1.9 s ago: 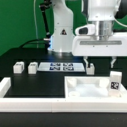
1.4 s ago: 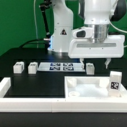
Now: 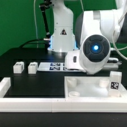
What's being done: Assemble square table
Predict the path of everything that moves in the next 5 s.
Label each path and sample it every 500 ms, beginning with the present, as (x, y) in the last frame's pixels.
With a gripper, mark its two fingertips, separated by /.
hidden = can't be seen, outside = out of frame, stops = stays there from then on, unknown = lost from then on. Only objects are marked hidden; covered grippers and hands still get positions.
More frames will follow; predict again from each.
white table leg: hidden (90, 69) (90, 69) (90, 68) (89, 64) (85, 58) (81, 55) (78, 58) (76, 65) (77, 76) (76, 78)
gripper: (82, 68)/(98, 69) (85, 68)/(100, 69) (86, 68)/(96, 69) (88, 68)/(94, 69) (85, 62)/(93, 62) (80, 51)/(87, 51) (77, 52)/(87, 52) (77, 48)/(87, 47) (68, 63)/(79, 63) (71, 74)/(82, 74) (71, 76)/(81, 76)

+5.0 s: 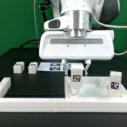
white table leg: (76, 78) (76, 80) (75, 82) stops
gripper: (71, 76)/(81, 76) (70, 80)/(81, 80) (70, 81)/(80, 81) (64, 80)/(87, 81) (63, 81)/(87, 82) (63, 79)/(88, 79) (61, 81)/(77, 81) (69, 81)/(70, 81) (72, 75)/(73, 75) (63, 73)/(81, 75) (63, 79)/(86, 82)

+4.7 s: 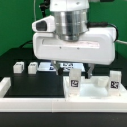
gripper: (62, 74)/(84, 77) (63, 80)/(86, 83) (70, 80)/(79, 82) (72, 80)/(75, 84) (73, 79)/(76, 84) (65, 78)/(83, 83) (62, 78)/(84, 81) (69, 79)/(77, 81) (70, 78)/(72, 81) (70, 78)/(74, 83) (67, 78)/(85, 83)

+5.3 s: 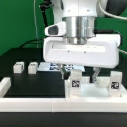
gripper: (68, 80)/(90, 82) (72, 80)/(82, 82) (72, 80)/(75, 83) (75, 80)/(81, 83) (68, 80)/(88, 82) (61, 81)/(85, 81) (67, 81)/(78, 81) (74, 80)/(79, 83) (77, 80)/(76, 84) (69, 80)/(82, 85) (63, 82)/(86, 83)

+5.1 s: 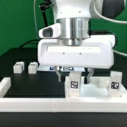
gripper: (63, 82)/(86, 83) (69, 82)/(78, 84) (71, 81)/(73, 84) (72, 80)/(70, 84) (71, 79)/(83, 83) (62, 82)/(83, 83) (68, 82)/(77, 83) (70, 82)/(74, 84) (76, 82)/(73, 85) (75, 81)/(71, 85) (81, 66)/(76, 73)

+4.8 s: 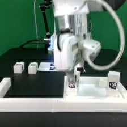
white table leg: (73, 84) (73, 84) (73, 84) (73, 84) (73, 84) (73, 84) (73, 84) (72, 84) (72, 84) (71, 83) (69, 81)
white square tabletop: (94, 90) (94, 90) (94, 90) (94, 90) (94, 90) (94, 90) (94, 90) (93, 90) (93, 90) (89, 89) (78, 86)
white table leg: (113, 84) (113, 84) (113, 84) (113, 84) (113, 84) (113, 84) (113, 84) (112, 84) (112, 84) (109, 82) (101, 77)
gripper: (78, 76)/(72, 84) (81, 64)/(77, 70) (84, 63)/(86, 68) (80, 63)/(93, 66) (64, 68)/(86, 69) (62, 69)/(85, 69) (54, 88)/(74, 89) (58, 89)/(70, 90) (63, 89)/(65, 89) (63, 89)/(65, 89) (55, 89)/(56, 88)

